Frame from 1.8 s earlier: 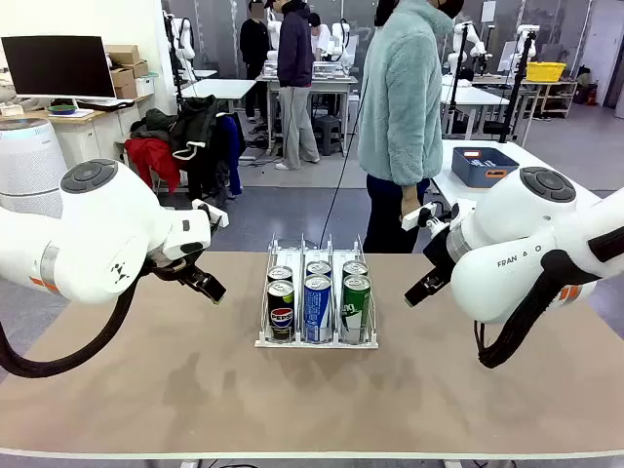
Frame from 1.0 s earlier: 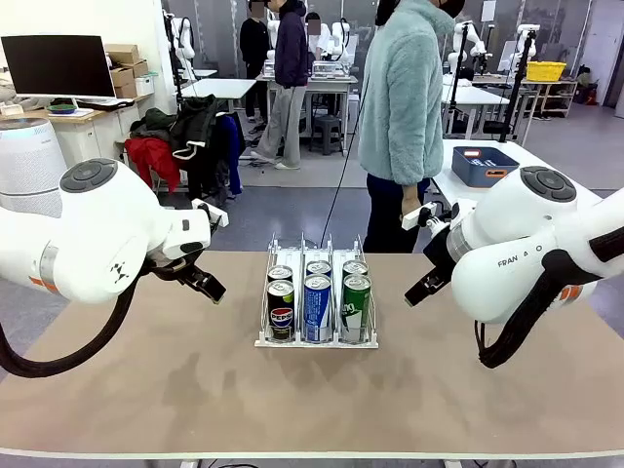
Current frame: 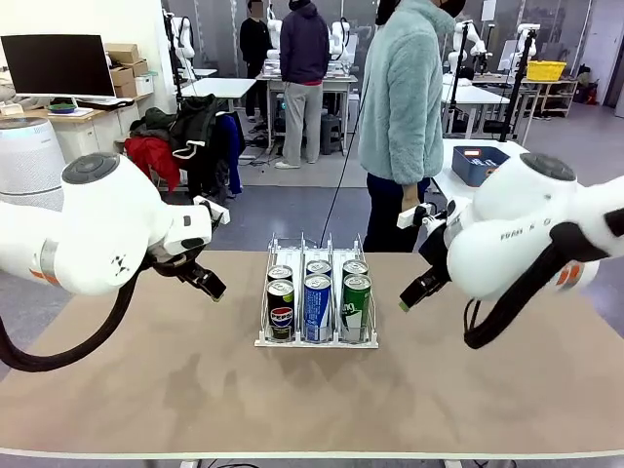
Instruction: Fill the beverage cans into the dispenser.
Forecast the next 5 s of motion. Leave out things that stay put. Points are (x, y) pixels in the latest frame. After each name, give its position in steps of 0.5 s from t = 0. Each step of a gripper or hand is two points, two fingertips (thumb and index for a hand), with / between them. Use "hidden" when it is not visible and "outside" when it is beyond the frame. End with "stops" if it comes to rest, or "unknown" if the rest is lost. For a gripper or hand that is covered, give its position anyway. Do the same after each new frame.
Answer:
hand on the left: (421, 214)/(416, 224) (423, 215)/(417, 225) (423, 215)/(417, 225) (423, 215)/(417, 225) (423, 215)/(417, 225) (423, 215)/(417, 225) (423, 215)/(417, 225) (423, 215)/(417, 225) (423, 215)/(417, 225) (423, 215)/(417, 225) (462, 171)/(456, 183)
robot's left gripper: (217, 298)/(186, 280) (215, 249)/(190, 228) (185, 185)/(166, 171) (155, 147)/(135, 137) (161, 152)/(141, 141) (143, 101)/(126, 87) (137, 81)/(122, 63) stops
robot's right gripper: (431, 291)/(402, 309) (439, 242)/(412, 253) (468, 179)/(446, 178) (510, 126)/(498, 117) (506, 130)/(494, 122) (527, 67)/(520, 69) (547, 38)/(541, 46) stops

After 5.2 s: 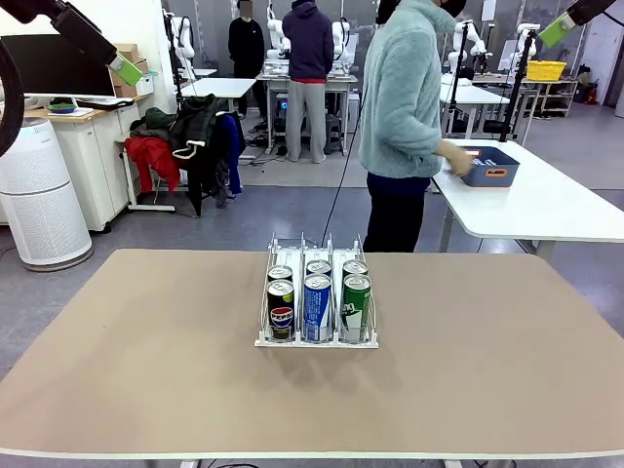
blue plastic basket: (486, 167) (472, 164) (459, 161) (433, 163) (367, 178) (320, 188) (303, 195) (311, 196) (322, 191) (326, 187) (312, 185)
green and white soda can: hidden hidden hidden (420, 158) (357, 173) (315, 182) (298, 189) (304, 190) (316, 184) (323, 164) (396, 71)
blue beverage can: (483, 166) (470, 164) (458, 162) (448, 160) hidden hidden hidden hidden hidden (321, 186) (308, 186)
hand on the left: (478, 153)/(471, 167) (456, 154)/(450, 168) (435, 155)/(429, 169) (398, 158)/(393, 171) (321, 167)/(315, 178) (269, 174)/(261, 182) (249, 179)/(239, 187) (255, 179)/(246, 188) (268, 172)/(260, 181) (273, 169)/(265, 179) (262, 167)/(249, 172)
hand on the right: outside outside outside (459, 145)/(467, 147) (411, 163)/(421, 167) (372, 172)/(383, 181) (358, 179)/(369, 189) (350, 181)/(360, 189) (323, 178)/(332, 183) (325, 155)/(325, 173) (387, 71)/(394, 87)

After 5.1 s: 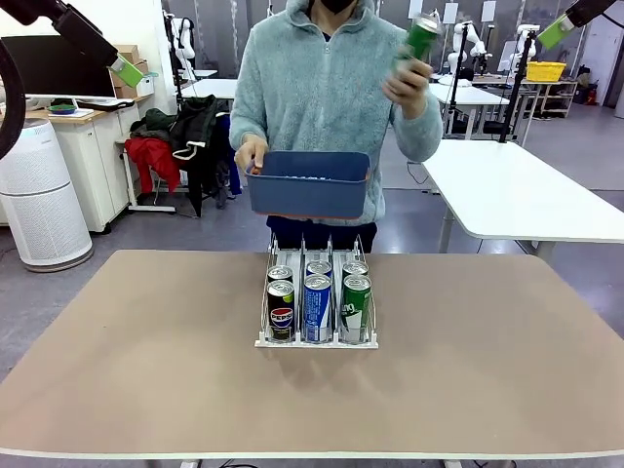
blue plastic basket: (308, 185) (295, 184) (295, 183) (306, 183) (319, 182) stops
green and white soda can: (414, 49) (464, 103) (458, 103) (462, 104) (469, 107) (470, 111) (471, 109) stops
blue beverage can: (304, 186) (295, 186) (295, 180) (303, 177) (313, 176) stops
hand on the left: (258, 167)/(245, 171) (244, 167)/(230, 171) (244, 165)/(230, 170) (253, 165)/(242, 172) (265, 166)/(256, 175) stops
hand on the right: (402, 52)/(411, 66) (450, 95)/(477, 119) (445, 94)/(473, 117) (449, 96)/(476, 119) (455, 98)/(482, 122) (456, 100)/(484, 125) (457, 100)/(485, 124) (458, 98)/(487, 123) stops
robot's right gripper: (548, 37)/(541, 45) (548, 37)/(541, 45) (548, 37)/(541, 45) (548, 37)/(541, 45) (548, 37)/(541, 45) (548, 37)/(541, 45) (543, 42)/(537, 50) (521, 74)/(516, 80) (505, 89)/(502, 93) (489, 95)/(488, 99) (485, 99)/(484, 103)

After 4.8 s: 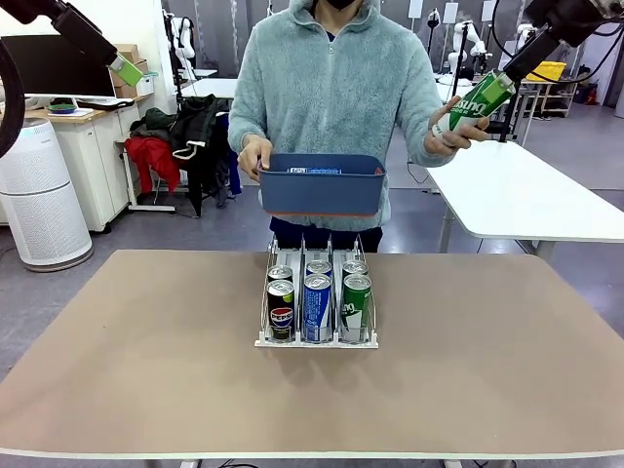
blue plastic basket: (322, 184) (321, 184) (320, 185) (318, 185) (316, 186) (315, 186) (313, 186) (310, 186) (306, 190) (310, 188) (324, 174)
blue beverage can: (314, 177) (313, 177) (313, 178) (312, 178) (310, 178) (309, 178) (308, 178) (304, 178) (299, 182) (302, 181) hidden
hand on the left: (266, 168)/(258, 177) (265, 168)/(257, 177) (265, 168)/(256, 178) (263, 168)/(255, 178) (261, 168)/(253, 177) (260, 168)/(250, 176) (258, 168)/(248, 176) (255, 168)/(245, 177) (248, 174)/(240, 183) (252, 173)/(243, 183) (268, 159)/(258, 169)
hand on the right: (459, 97)/(488, 120) (462, 96)/(490, 119) (461, 95)/(490, 119) (462, 95)/(491, 119) (461, 95)/(490, 120) (459, 96)/(489, 120) (457, 95)/(490, 123) (453, 86)/(500, 134) (460, 121)/(506, 158) (414, 157)/(430, 194) (385, 144)/(385, 181)

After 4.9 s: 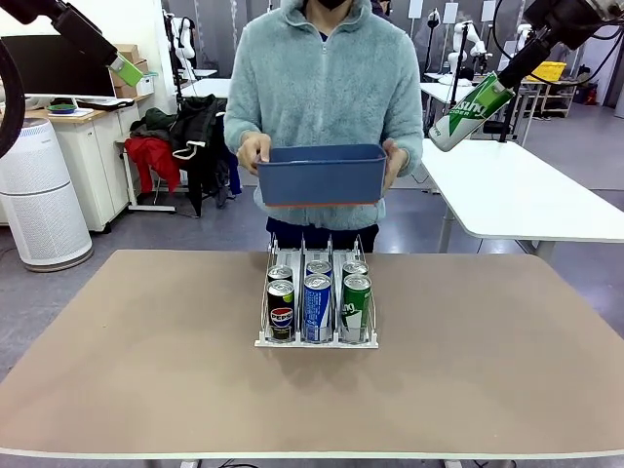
blue plastic basket: (322, 175) (332, 170) stops
green and white soda can: (471, 112) (471, 112) (449, 139) (428, 177) (419, 225) (418, 239) (417, 244) (411, 256) (403, 273) (395, 290) (391, 297)
hand on the left: (265, 161)/(255, 171) (279, 152)/(270, 165) stops
robot's right gripper: (480, 104)/(479, 106) (480, 104)/(479, 106) (459, 128)/(454, 130) (435, 167)/(427, 170) (427, 217)/(419, 225) (426, 232)/(420, 242) (426, 231)/(419, 241) (425, 234)/(418, 244) (411, 261)/(400, 273) (401, 280)/(388, 292) (402, 280)/(389, 292)

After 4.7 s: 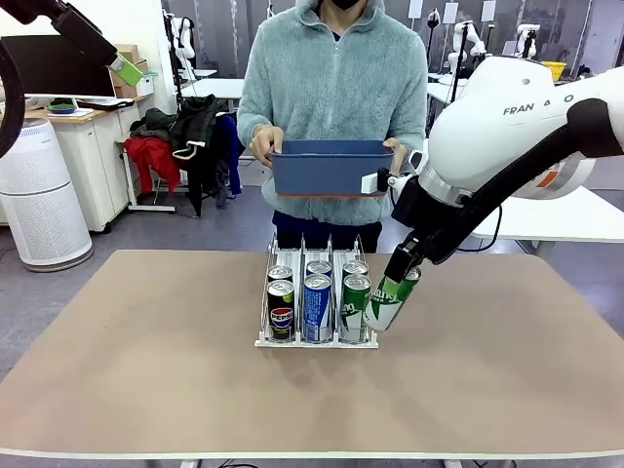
green and white soda can: (392, 296) (390, 298) (388, 299) (373, 305) (369, 298) (367, 291) (361, 291) (355, 293) (351, 301) (352, 307) (355, 308)
green and white soda can: (356, 308) (356, 308) (356, 308) (356, 308) (352, 303) (348, 297) (349, 291) (349, 287) (350, 288) stops
green and white soda can: (354, 292) (354, 292) (354, 292) (354, 292) (353, 287) (353, 282) stops
robot's right gripper: (400, 282)/(388, 294) (403, 280)/(391, 293) (395, 284)/(383, 297) (380, 292)/(368, 307) (377, 288)/(366, 303) (371, 272)/(361, 287) (360, 277)/(350, 291) (354, 275)/(344, 290) (351, 292)/(341, 306) (356, 289)/(342, 310) (360, 283)/(344, 305)

